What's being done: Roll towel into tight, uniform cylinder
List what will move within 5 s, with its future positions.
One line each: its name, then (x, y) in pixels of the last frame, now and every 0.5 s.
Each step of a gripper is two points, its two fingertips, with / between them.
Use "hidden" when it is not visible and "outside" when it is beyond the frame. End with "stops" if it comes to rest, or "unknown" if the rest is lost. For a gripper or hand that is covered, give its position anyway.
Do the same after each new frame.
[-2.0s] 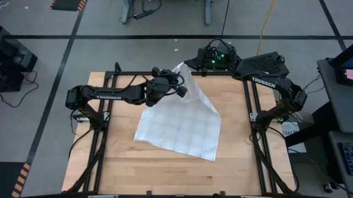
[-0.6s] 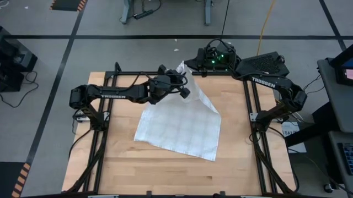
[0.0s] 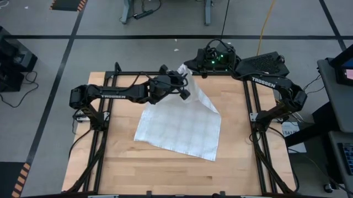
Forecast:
white plaid towel: (181, 119) (181, 119) (182, 119) (182, 121) (183, 124) stops
robot's left gripper: (187, 73)/(187, 73) (188, 74)/(188, 74) (186, 77)/(190, 81) (166, 59)/(172, 64) (183, 71)/(184, 78) (180, 83)/(181, 90) (180, 84)/(181, 91) (184, 78)/(187, 87) (192, 87)/(194, 97) (194, 91)/(194, 91) (194, 93)/(194, 93)
robot's right gripper: (184, 64)/(185, 66) (184, 65)/(184, 65) (187, 62)/(187, 62) (187, 68)/(187, 68) (190, 80)/(190, 80) (195, 93)/(195, 93) (194, 92)/(194, 92) (193, 88)/(193, 88) (193, 89)/(193, 89) (193, 88)/(193, 88) (205, 90)/(205, 86)

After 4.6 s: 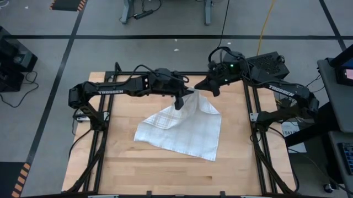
robot's right gripper: (195, 87)/(195, 86) (202, 91)/(203, 87) (197, 92)/(197, 90) (196, 89)/(196, 89) (195, 89)/(195, 89) (194, 89)/(194, 89) (194, 90)/(194, 90) (194, 92)/(194, 85) (191, 94)/(192, 90) (190, 93)/(190, 90) (189, 90)/(189, 90)

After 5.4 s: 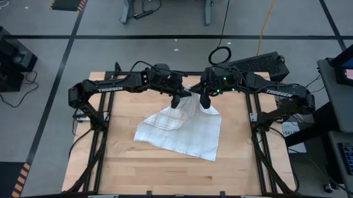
robot's left gripper: (192, 95)/(192, 95) (192, 94)/(192, 95) (192, 93)/(192, 95) (194, 91)/(194, 92) (194, 92)/(194, 93) (195, 92)/(195, 93) (195, 92)/(195, 92) (196, 82)/(196, 83) (195, 86)/(195, 86) stops
robot's right gripper: (190, 89)/(190, 89) (190, 88)/(190, 88) (191, 85)/(191, 85) (192, 87)/(192, 87) (194, 86)/(194, 85) (197, 90)/(198, 85) (195, 85)/(195, 83) (193, 82)/(194, 79) (196, 79)/(197, 76) (190, 83)/(191, 78) (191, 84)/(191, 82)

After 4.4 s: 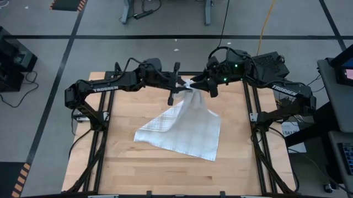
robot's left gripper: (194, 88)/(194, 89) (194, 88)/(194, 89) (194, 88)/(194, 89) (193, 85)/(192, 90) (193, 84)/(192, 89) (192, 86)/(192, 87) (192, 82)/(192, 83) (189, 83)/(189, 83) (189, 83)/(189, 83) (188, 84)/(188, 85) (187, 89)/(187, 90)
robot's right gripper: (190, 84)/(190, 80) (191, 84)/(191, 82) (191, 83)/(191, 83) (191, 83)/(191, 83) (192, 85)/(192, 85) (192, 86)/(192, 86) (199, 86)/(200, 82) (189, 90)/(191, 86) (184, 90)/(187, 86) (187, 84)/(188, 83) (189, 85)/(189, 85)

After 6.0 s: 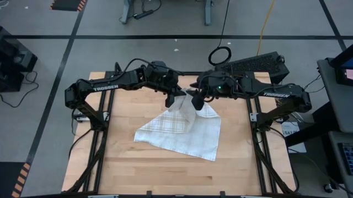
white plaid towel: (184, 125) (184, 125) (184, 125) (184, 125) (184, 124) (184, 124) (184, 124) (184, 123) (184, 123) (185, 119) (186, 112)
robot's left gripper: (186, 93)/(186, 94) (187, 93)/(187, 94) (188, 93)/(188, 93) (186, 89)/(186, 92) (166, 82)/(169, 88) (167, 95)/(170, 100) (168, 97)/(173, 106) (174, 98)/(179, 108) (179, 100)/(184, 109) (179, 96)/(179, 97) (178, 66)/(178, 66)
robot's right gripper: (187, 91)/(190, 86) (187, 91)/(188, 88) (187, 90)/(187, 89) (189, 87)/(189, 87) (194, 83)/(194, 83) (194, 82)/(194, 82) (195, 82)/(195, 82) (196, 80)/(196, 80) (197, 79)/(197, 79) (197, 78)/(197, 78) (202, 59)/(202, 59)

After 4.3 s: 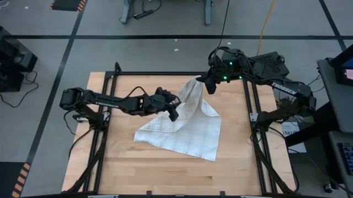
white plaid towel: (184, 123) (185, 115) (185, 94) (184, 62) (180, 52) (172, 59) (175, 66) (178, 72) (179, 80) (185, 92) (188, 96)
robot's left gripper: (179, 98)/(181, 102) (178, 79)/(178, 80) (169, 38)/(169, 38) (164, 13)/(165, 13) (156, 3)/(156, 3) (146, 5)/(146, 5) (146, 15)/(146, 15) (146, 31)/(146, 31) (144, 41)/(144, 41) (142, 66)/(142, 66) (143, 72)/(143, 72)
robot's right gripper: (197, 79)/(197, 78) (199, 73)/(199, 73) (207, 45)/(207, 45) (208, 14)/(208, 14) (210, 5)/(210, 5) (211, 13)/(211, 13) (223, 9)/(223, 9) (221, 22)/(221, 22) (221, 28)/(220, 28) (229, 45)/(228, 45) (232, 54)/(231, 54)

